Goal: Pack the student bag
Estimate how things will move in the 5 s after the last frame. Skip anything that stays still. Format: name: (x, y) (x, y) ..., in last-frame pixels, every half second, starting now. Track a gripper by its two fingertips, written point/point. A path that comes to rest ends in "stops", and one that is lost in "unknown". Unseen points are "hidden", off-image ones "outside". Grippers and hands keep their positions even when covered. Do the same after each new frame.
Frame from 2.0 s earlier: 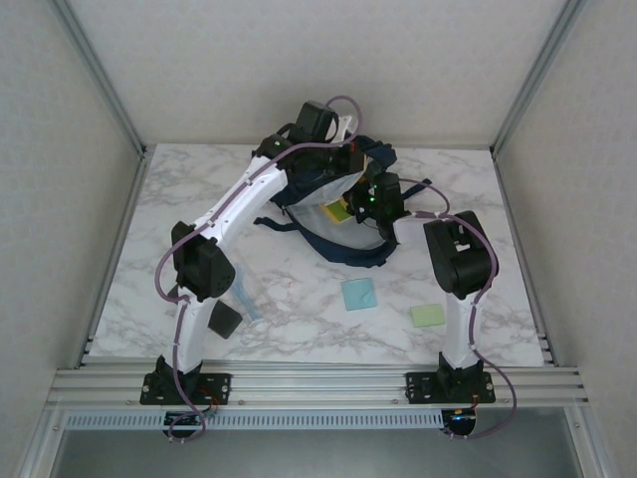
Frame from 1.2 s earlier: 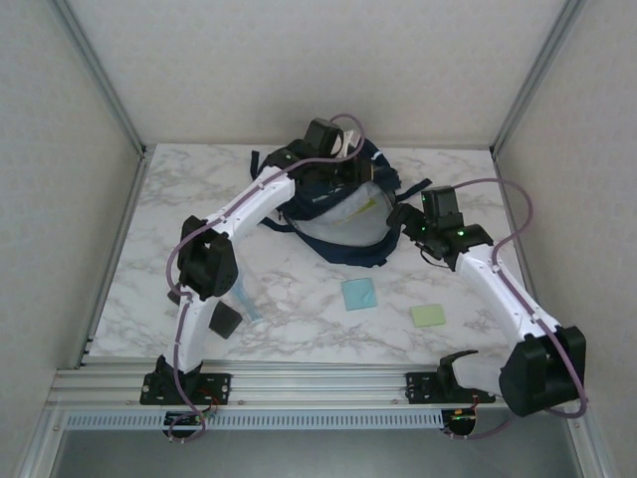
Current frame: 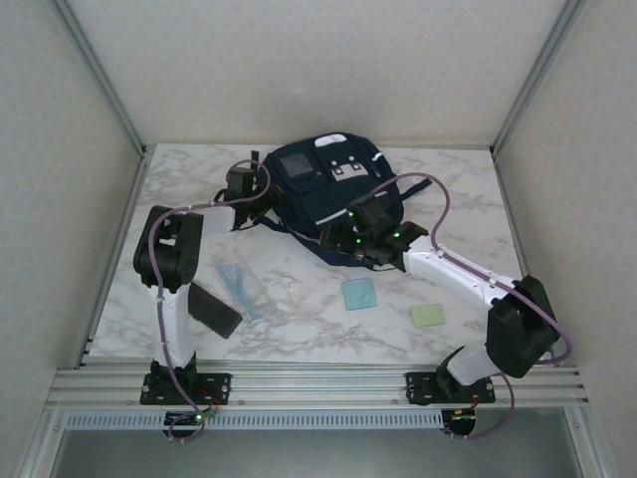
navy backpack: (335, 197) (333, 194) (332, 193) (333, 194) (334, 195) (336, 197) (337, 199) (332, 196) (329, 196) (326, 196) (319, 193)
left gripper: (280, 191)/(283, 196) (276, 197)/(279, 201) (277, 200)/(280, 204) (280, 203)/(283, 207) (280, 198)/(279, 208) (279, 188)/(271, 208) (278, 177)/(264, 207) (285, 196)/(276, 218) (298, 217)/(301, 221) (294, 214)/(296, 218) (287, 212)/(289, 216)
right gripper: (321, 235)/(321, 243) (277, 239)/(276, 246) (273, 230)/(272, 240) (275, 228)/(274, 241) (287, 235)/(286, 248) (303, 243)/(304, 254) (320, 251)/(321, 260) (311, 247)/(314, 254) (317, 256)/(323, 261) (349, 258)/(356, 261) (352, 245)/(359, 248)

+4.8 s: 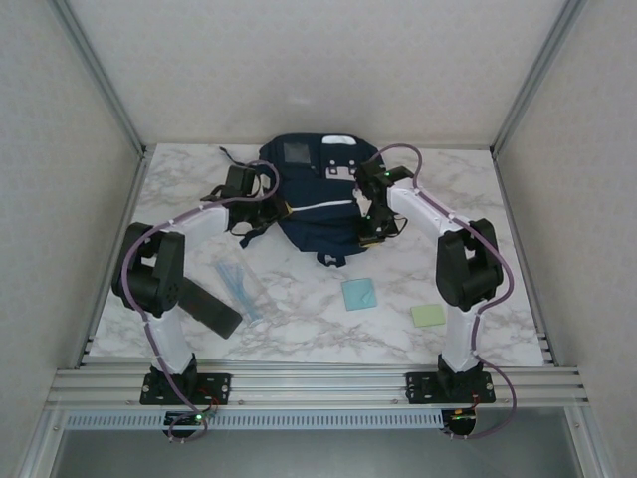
navy backpack: (321, 193) (316, 192) (310, 190) (310, 191) (306, 192) (303, 192) (299, 193) (297, 197) stops
left gripper: (289, 207)/(291, 211) (284, 218)/(286, 222) (280, 230)/(282, 234) (279, 231)/(281, 235) (271, 228)/(273, 232) (263, 226)/(265, 230) (258, 227)/(261, 231) (250, 223)/(252, 229) (258, 200)/(259, 209) (276, 212)/(278, 217) (276, 213)/(278, 218)
right gripper: (362, 242)/(369, 245) (337, 250)/(344, 253) (313, 258)/(320, 261) (342, 252)/(349, 255) (358, 226)/(363, 229) (362, 214)/(367, 218) (363, 206)/(368, 212) (368, 189)/(371, 204) (357, 183)/(358, 200) (340, 185)/(343, 198) (335, 187)/(338, 198)

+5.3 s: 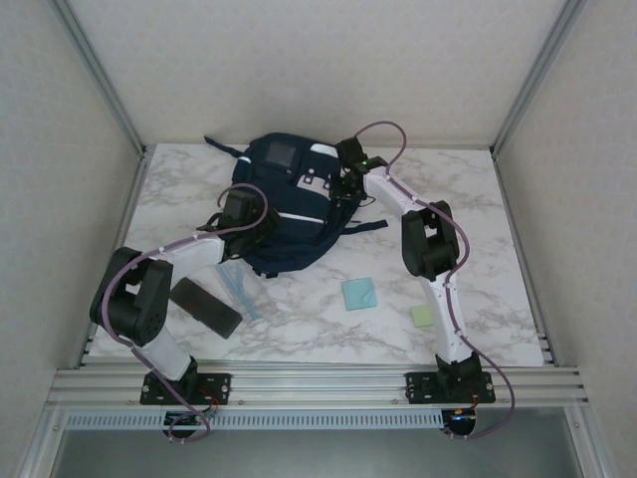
navy backpack: (295, 201) (295, 201) (305, 197) (311, 195) (315, 194) (317, 195) (317, 195) (317, 195) (318, 195) (321, 194) (326, 193)
left gripper: (277, 214)/(279, 218) (277, 214)/(279, 218) (282, 204)/(284, 208) (286, 199)/(288, 203) (288, 196)/(290, 200) (286, 192)/(288, 196) (286, 192)/(288, 196) (281, 194)/(281, 201) (273, 209)/(272, 219) (274, 232)/(277, 238) (285, 233)/(287, 237)
right gripper: (331, 187)/(334, 198) (335, 190)/(337, 198) (334, 211)/(336, 218) (329, 224)/(331, 231) (321, 233)/(323, 240) (309, 242)/(312, 250) (298, 244)/(300, 252) (291, 243)/(294, 251) (295, 242)/(297, 250) (300, 242)/(302, 249) (303, 241)/(305, 248)

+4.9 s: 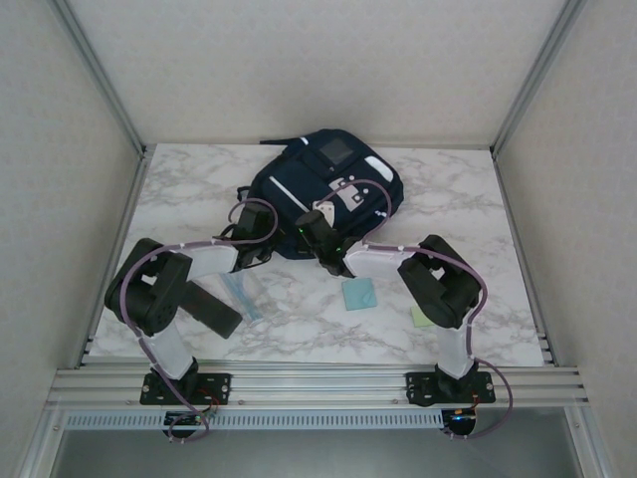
left gripper: (282, 232)/(284, 236) (297, 236)/(299, 240) (303, 236)/(305, 240) (303, 234)/(305, 238) (307, 231)/(308, 236) (314, 225)/(313, 234) (331, 212)/(329, 224) (326, 220)/(320, 232) (321, 228)/(312, 239) (316, 236)/(303, 247) (322, 236)/(313, 244)
right gripper: (300, 241)/(302, 248) (315, 242)/(317, 249) (317, 241)/(319, 249) (309, 235)/(311, 243) (321, 228)/(323, 236) (360, 223)/(362, 232) (349, 234)/(352, 240) (347, 234)/(350, 239) (344, 233)/(347, 239) stops

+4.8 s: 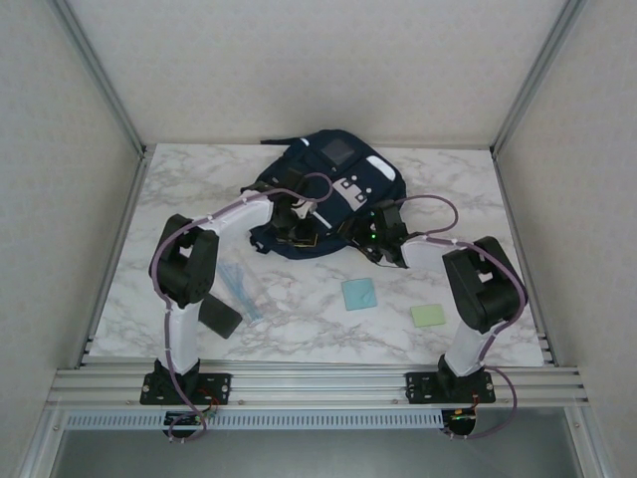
navy backpack: (326, 194) (331, 194) (333, 195) (344, 198) (359, 204) (370, 207) (368, 206) (366, 210) (365, 209) (362, 208) (359, 208)
left gripper: (316, 238)/(304, 246) (332, 234)/(326, 240) (322, 240)/(320, 245) (315, 224)/(314, 229) (331, 217)/(331, 221) (361, 217)/(361, 221) (345, 230)/(345, 234) (320, 217)/(320, 221) (313, 195)/(313, 199) (283, 220)/(272, 232) (254, 245)/(231, 264)
right gripper: (339, 229)/(342, 235) (342, 234)/(345, 239) (347, 236)/(350, 241) (368, 229)/(371, 237) (382, 207)/(388, 226) (374, 213)/(389, 244) (372, 224)/(376, 231) (371, 225)/(374, 230) (369, 222)/(372, 227) (368, 217)/(369, 226) (367, 211)/(367, 226)

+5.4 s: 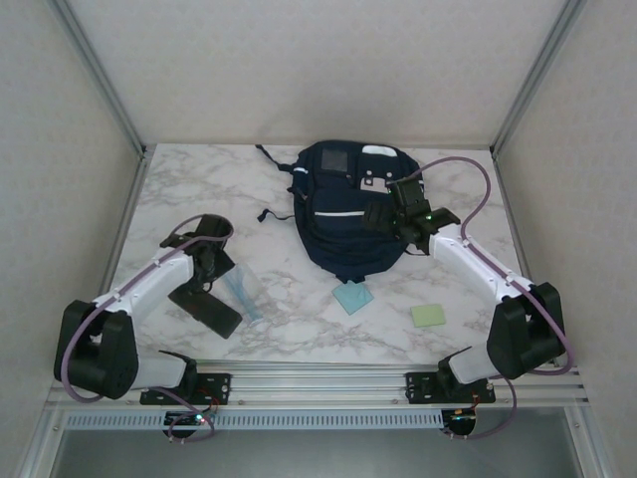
flat black rectangular case: (205, 308) (206, 307) (208, 295) (216, 250) (254, 230) (269, 228) (327, 215) (420, 208) (454, 213) (451, 216) (450, 216)
left gripper: (231, 265)/(198, 290) (224, 281)/(180, 316) (221, 279)/(194, 303) (224, 239)/(215, 252) (262, 211)/(253, 226) (278, 199)/(262, 222) (304, 192)/(294, 213) (339, 214)/(332, 226) (355, 236)/(346, 244) (359, 244)/(350, 251) (362, 246)/(352, 253)
right gripper: (366, 207)/(364, 225) (369, 214)/(366, 232) (364, 217)/(361, 233) (332, 223)/(332, 235) (284, 233)/(288, 239) (278, 238)/(282, 241) (330, 228)/(334, 233) (411, 231)/(415, 231) (443, 239)/(446, 235) stops

